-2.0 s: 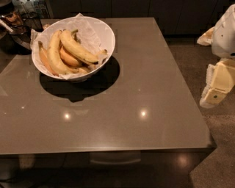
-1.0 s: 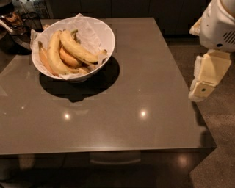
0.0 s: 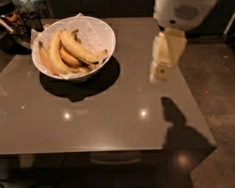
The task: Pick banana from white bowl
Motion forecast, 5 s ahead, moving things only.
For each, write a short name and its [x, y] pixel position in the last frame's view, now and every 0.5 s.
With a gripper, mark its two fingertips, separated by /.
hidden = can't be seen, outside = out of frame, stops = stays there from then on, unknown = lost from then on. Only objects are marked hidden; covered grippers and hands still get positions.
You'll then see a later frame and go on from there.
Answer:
robot gripper with beige fingers: [154, 80]/[156, 18] [135, 74]/[136, 14] [116, 66]/[119, 9] [92, 52]/[99, 5] [81, 47]/[89, 6] [79, 45]/[90, 10] [77, 43]/[91, 15] [73, 44]/[87, 18] [70, 47]/[85, 25] [71, 52]/[87, 31] [71, 52]/[87, 32]

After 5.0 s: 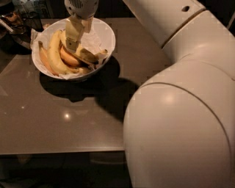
robot gripper with beige fingers: [71, 52]/[87, 32] [67, 53]/[83, 33] [64, 55]/[79, 36] [64, 57]/[79, 38] [65, 58]/[79, 41] [68, 56]/[77, 43] [69, 54]/[77, 44] [69, 51]/[76, 42] [69, 45]/[74, 37] [71, 42]/[74, 38] [72, 41]/[74, 38]

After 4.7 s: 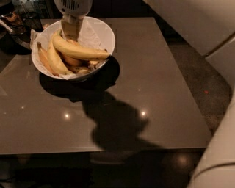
robot gripper with beige fingers: [72, 41]/[74, 38] [72, 41]/[74, 38] [70, 46]/[75, 35] [68, 53]/[77, 32] [66, 62]/[78, 30] [69, 59]/[81, 33] [72, 57]/[84, 36] [73, 59]/[84, 40] [72, 64]/[85, 43] [74, 64]/[85, 46] [76, 61]/[82, 48]

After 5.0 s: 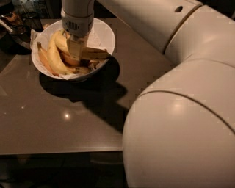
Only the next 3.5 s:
yellow banana: [80, 50] [79, 48] [79, 47] [77, 44] [77, 45] [78, 53] [81, 69] [81, 77]
robot gripper with beige fingers: [76, 61]/[82, 48] [75, 59]/[82, 47] [75, 58]/[81, 46] [76, 57]/[81, 44] [76, 59]/[81, 45] [76, 66]/[82, 52] [76, 84]/[83, 67] [75, 92]/[82, 75]

